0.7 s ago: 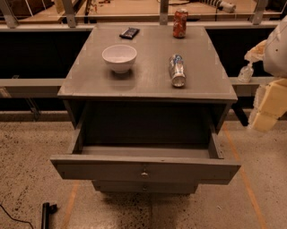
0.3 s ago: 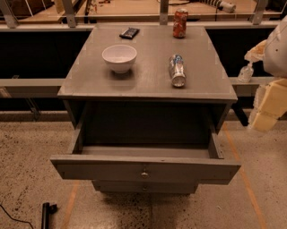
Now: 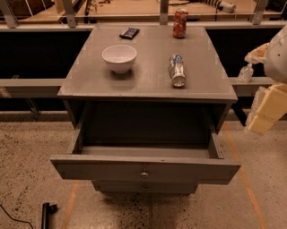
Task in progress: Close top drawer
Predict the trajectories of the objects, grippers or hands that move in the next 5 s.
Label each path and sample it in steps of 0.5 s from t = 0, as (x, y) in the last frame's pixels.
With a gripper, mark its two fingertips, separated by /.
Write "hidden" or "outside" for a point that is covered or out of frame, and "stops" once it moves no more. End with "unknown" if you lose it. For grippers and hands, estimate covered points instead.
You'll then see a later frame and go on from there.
gray wooden drawer: (146, 145) (146, 145) (146, 145) (146, 145) (146, 145) (146, 145) (146, 145) (146, 145) (146, 145) (146, 142) (146, 135)
yellow-padded robot gripper: (246, 59)/(250, 133) (223, 96)/(221, 142) (209, 124)/(207, 144) (203, 140)/(202, 144) (202, 148)/(201, 152) (201, 159)/(200, 163) (198, 166)/(197, 171) (193, 170)/(192, 176) (189, 170)/(188, 175) (186, 165)/(185, 170) (187, 153)/(186, 158)

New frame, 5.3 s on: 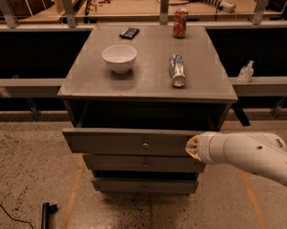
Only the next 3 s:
gray wooden drawer: (146, 130) (146, 129) (146, 127) (146, 125) stops
yellow-padded robot gripper: (187, 144)/(187, 149) (185, 142)/(185, 146) (183, 139)/(183, 144) (182, 135)/(181, 139) (183, 130)/(182, 135) (186, 124)/(185, 129) (192, 107)/(191, 112)

